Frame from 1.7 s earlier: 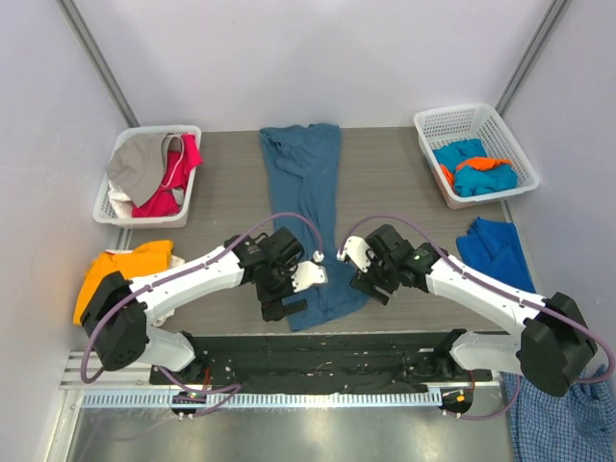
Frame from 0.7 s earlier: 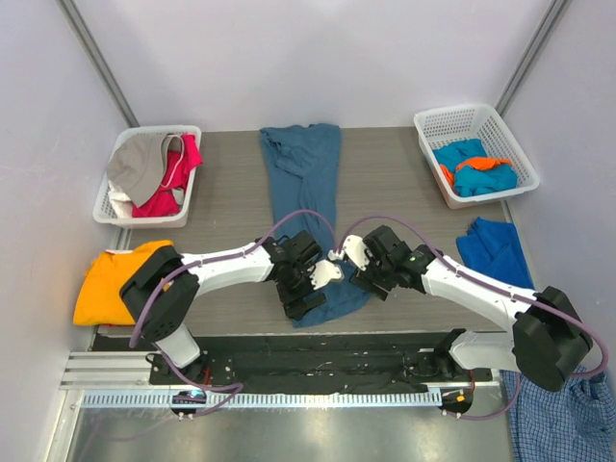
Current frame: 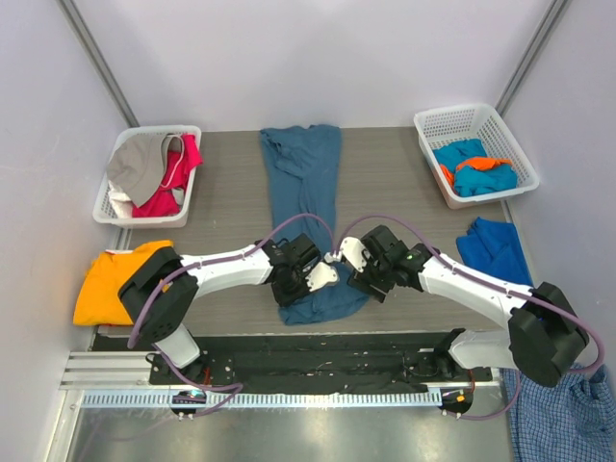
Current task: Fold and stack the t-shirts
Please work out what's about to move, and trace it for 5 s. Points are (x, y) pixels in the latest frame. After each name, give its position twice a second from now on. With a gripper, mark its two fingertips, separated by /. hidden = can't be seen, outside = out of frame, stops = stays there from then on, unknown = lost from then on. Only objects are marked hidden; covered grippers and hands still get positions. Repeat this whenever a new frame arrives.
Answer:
slate blue t-shirt: (307, 223) (305, 223) (305, 223) (303, 224) (301, 223) (302, 210) (302, 196) (300, 188) (298, 183) stops
robot's left gripper: (289, 305)/(289, 305) (285, 305)/(285, 305) (283, 305)/(283, 305) (276, 305)/(276, 305) (269, 299)/(269, 299) (262, 277)/(263, 277) (278, 226)/(278, 226) (274, 205)/(274, 205) (270, 190)/(270, 191) (269, 177)/(274, 185) (258, 165)/(266, 175)
robot's right gripper: (370, 293)/(379, 270) (359, 306)/(365, 283) (350, 302)/(353, 290) (349, 298)/(349, 298) (347, 290)/(347, 290) (350, 271)/(350, 271) (338, 233)/(338, 233) (334, 207)/(334, 207) (333, 190)/(333, 190) (333, 182)/(338, 172) (335, 192)/(341, 181)

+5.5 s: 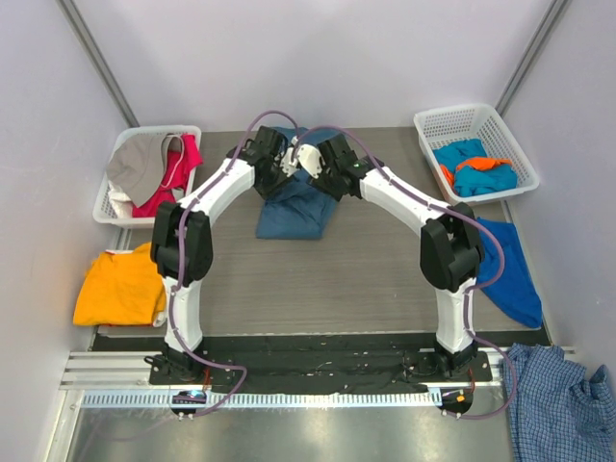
robot's left gripper: (264, 185)/(272, 195) (278, 199)/(284, 209) (277, 188)/(283, 197) (279, 181)/(279, 181) (269, 165)/(269, 166) (262, 164)/(275, 179) (254, 176)/(272, 197) (254, 208)/(267, 227) (258, 217)/(269, 233) (258, 222)/(264, 231) (263, 243)/(263, 243)
robot's right gripper: (333, 191)/(339, 180) (339, 198)/(345, 186) (340, 201)/(346, 190) (347, 216)/(352, 205) (348, 220)/(354, 209) (347, 218)/(353, 207) (320, 238)/(330, 216) (311, 246)/(319, 224) (310, 246)/(316, 226) (309, 235)/(312, 227) (314, 242)/(314, 242)

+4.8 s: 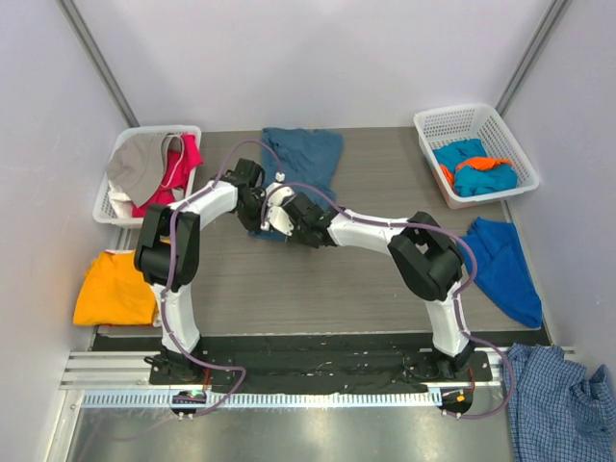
slate blue t-shirt: (295, 183) (298, 218) (304, 220) (310, 211) (312, 203) (313, 197) stops
robot's left gripper: (261, 232)/(261, 232) (263, 268)/(263, 268) (258, 257)/(258, 257) (284, 188)/(284, 188) (292, 169)/(292, 169) (288, 175)/(289, 176) (268, 159)/(285, 177) (254, 125)/(282, 143) (251, 166)/(279, 180) (260, 177)/(287, 188) (259, 203)/(283, 205)
robot's right gripper: (312, 236)/(312, 236) (320, 270)/(320, 270) (317, 265)/(317, 265) (334, 208)/(334, 208) (342, 187)/(342, 187) (340, 193)/(342, 189) (346, 192)/(355, 177) (356, 180)/(374, 157) (363, 185)/(390, 169) (364, 184)/(393, 171) (359, 190)/(387, 176)

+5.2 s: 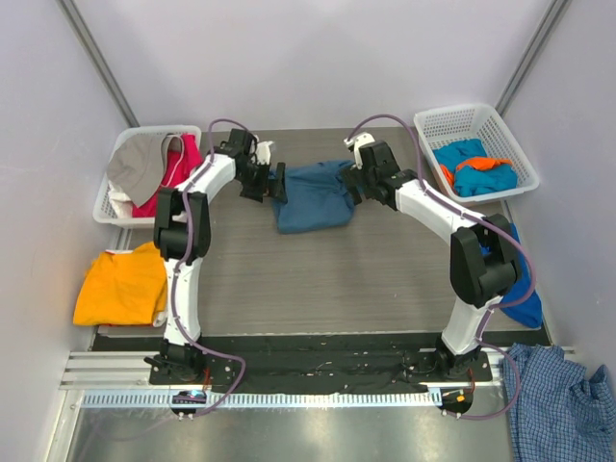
slate blue t-shirt: (312, 197) (312, 197) (312, 197) (303, 204) (291, 214) (270, 224) (200, 243) (154, 262) (135, 272) stops
robot's left gripper: (265, 201)/(288, 201) (270, 204)/(291, 204) (269, 208)/(290, 208) (288, 209)/(302, 210) (294, 221)/(295, 221) (238, 221)/(238, 221) (172, 239)/(172, 239) (107, 261)/(108, 262) (97, 293)/(97, 293) (74, 284)/(92, 290) (74, 230)/(118, 232)

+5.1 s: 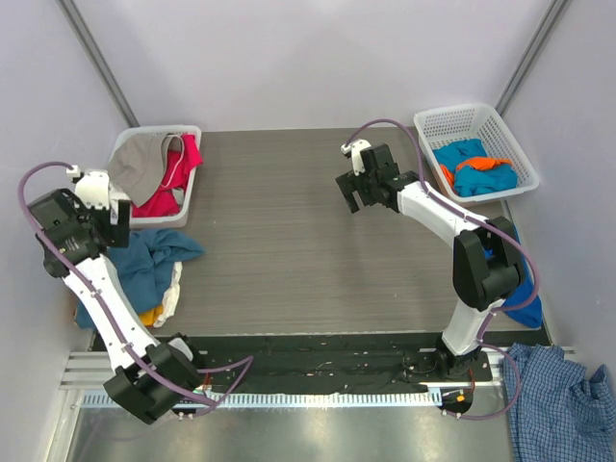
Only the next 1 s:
robot's left gripper: (79, 227)/(121, 229) (172, 204)/(205, 207) (230, 179)/(262, 187)
robot's right gripper: (352, 203)/(378, 188) (367, 186)/(396, 174) (384, 183)/(418, 174)

